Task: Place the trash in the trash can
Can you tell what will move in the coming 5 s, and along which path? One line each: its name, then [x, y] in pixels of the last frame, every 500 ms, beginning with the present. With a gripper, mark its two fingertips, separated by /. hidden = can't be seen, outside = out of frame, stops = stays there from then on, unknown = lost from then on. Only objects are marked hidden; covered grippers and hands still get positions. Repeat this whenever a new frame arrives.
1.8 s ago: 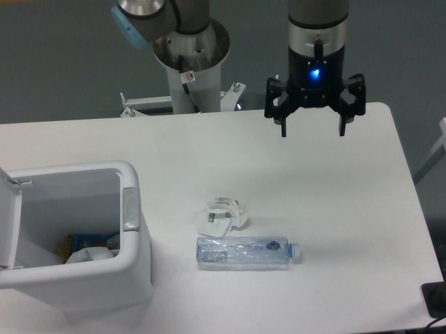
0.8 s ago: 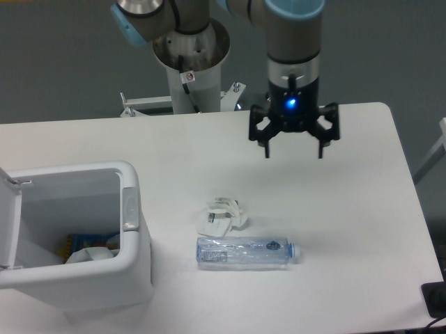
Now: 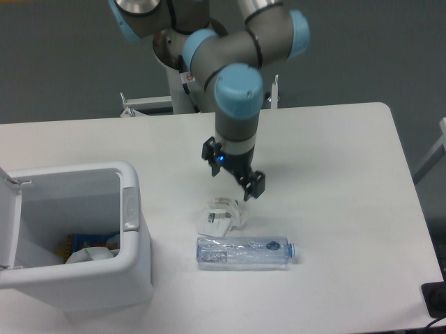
crumpled white wrapper: [223, 216] [227, 214] [232, 211] [238, 204] [249, 213] [206, 212] [135, 195] [110, 224] [96, 247] stops
gripper: [243, 198]/[215, 174] [228, 214]/[204, 189] [221, 213]/[209, 200] [216, 206]/[216, 206] [227, 210]/[227, 210] [233, 221]/[233, 221] [115, 190]/[115, 190] [83, 208]/[32, 192] [139, 206]/[76, 200] [267, 202]/[235, 224] [289, 227]/[269, 257]

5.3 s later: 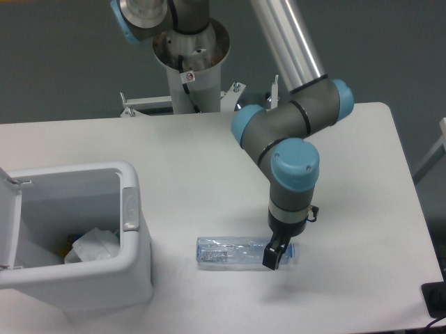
clear plastic bottle: [247, 253] [247, 253] [247, 253] [246, 253] [247, 248] [249, 244] [269, 250] [279, 248] [176, 241] [96, 233] [105, 236]
gripper: [290, 234]/[273, 265] [292, 233]/[279, 266] [285, 233]/[273, 266] [280, 239]/[269, 268] [280, 242]/[271, 267] [280, 244]/[272, 266] [302, 249]/[293, 273] [335, 249]/[319, 272] [220, 247]/[174, 258] [113, 234]/[45, 238] [158, 220]/[82, 227]

